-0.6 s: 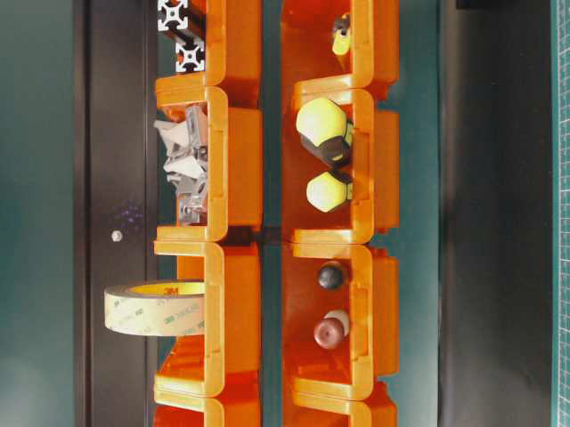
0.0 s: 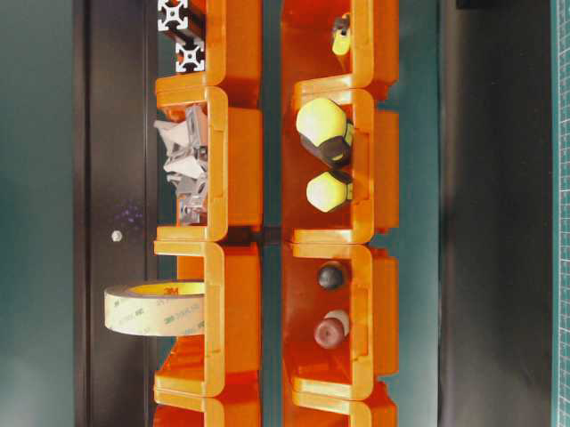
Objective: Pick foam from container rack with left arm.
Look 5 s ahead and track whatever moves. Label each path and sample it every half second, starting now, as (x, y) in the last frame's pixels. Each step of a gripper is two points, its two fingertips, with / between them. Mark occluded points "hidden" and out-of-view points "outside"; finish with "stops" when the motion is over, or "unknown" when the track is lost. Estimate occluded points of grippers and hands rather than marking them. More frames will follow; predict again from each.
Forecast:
roll of 3M foam tape: (171, 308) (171, 308) (171, 308) (171, 308) (171, 308) (168, 306) (149, 298) (89, 284) (140, 324) (377, 322) (381, 315)
black robot gripper: outside outside (67, 403)/(125, 425) (76, 348)/(135, 388) (88, 280)/(148, 341) (101, 269)/(142, 323) (92, 264)/(115, 309) (24, 259)/(46, 308) (111, 338)/(136, 387) (399, 366)/(443, 412) (404, 357)/(448, 397)

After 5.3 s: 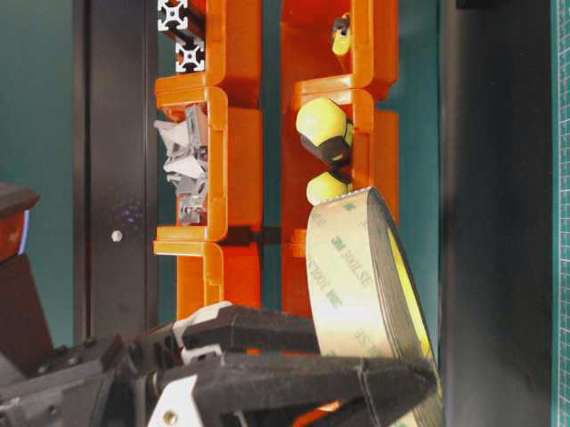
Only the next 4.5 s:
black robot gripper: (396, 347)/(436, 379) (412, 339)/(459, 414) outside outside outside outside outside outside outside outside

